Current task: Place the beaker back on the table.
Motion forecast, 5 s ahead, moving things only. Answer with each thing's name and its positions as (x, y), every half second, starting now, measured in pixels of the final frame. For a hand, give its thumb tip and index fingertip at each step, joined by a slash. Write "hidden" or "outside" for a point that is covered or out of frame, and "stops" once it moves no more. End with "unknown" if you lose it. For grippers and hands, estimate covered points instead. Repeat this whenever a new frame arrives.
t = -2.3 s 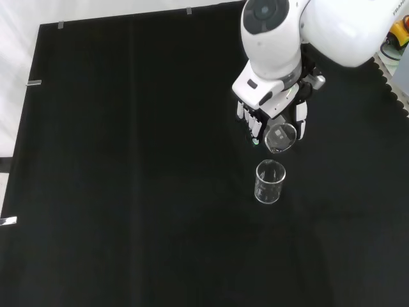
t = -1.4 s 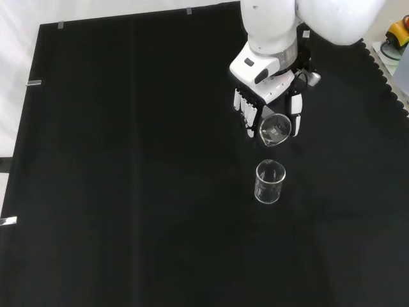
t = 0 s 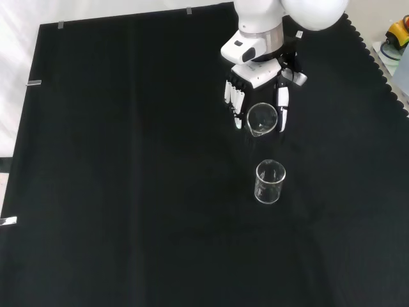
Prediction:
clear glass beaker: (261, 119) (258, 121) (256, 124) (255, 128) (254, 131) (253, 135) (251, 138) (249, 142) stops
five-fingered robot hand: (281, 132)/(240, 129) (279, 133)/(238, 131) (277, 134)/(236, 134) (276, 138)/(236, 137) (275, 141)/(235, 139) (274, 144)/(234, 142) (271, 148)/(232, 145) (269, 152)/(230, 148) (268, 154)/(229, 149) stops

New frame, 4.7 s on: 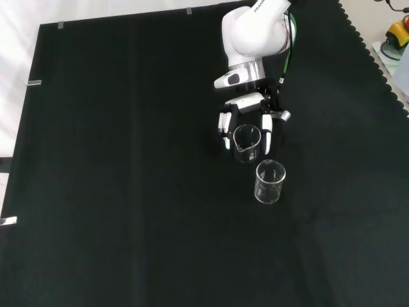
five-fingered robot hand: (266, 154)/(228, 149) (267, 155)/(229, 150) (266, 156)/(229, 151) (267, 155)/(229, 150) (269, 155)/(232, 150) (271, 155)/(235, 150) (270, 154)/(237, 150) (267, 152)/(236, 148) (268, 151)/(236, 148) (266, 153)/(232, 150) (265, 156)/(232, 155)

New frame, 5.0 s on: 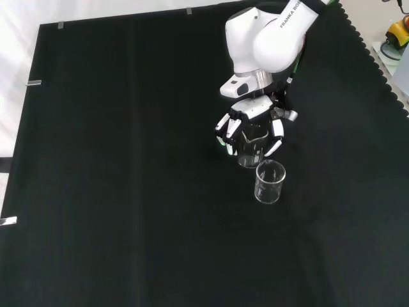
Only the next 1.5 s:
five-fingered robot hand: (265, 156)/(232, 155) (269, 153)/(232, 152) (273, 150)/(232, 149) (276, 148)/(232, 146)

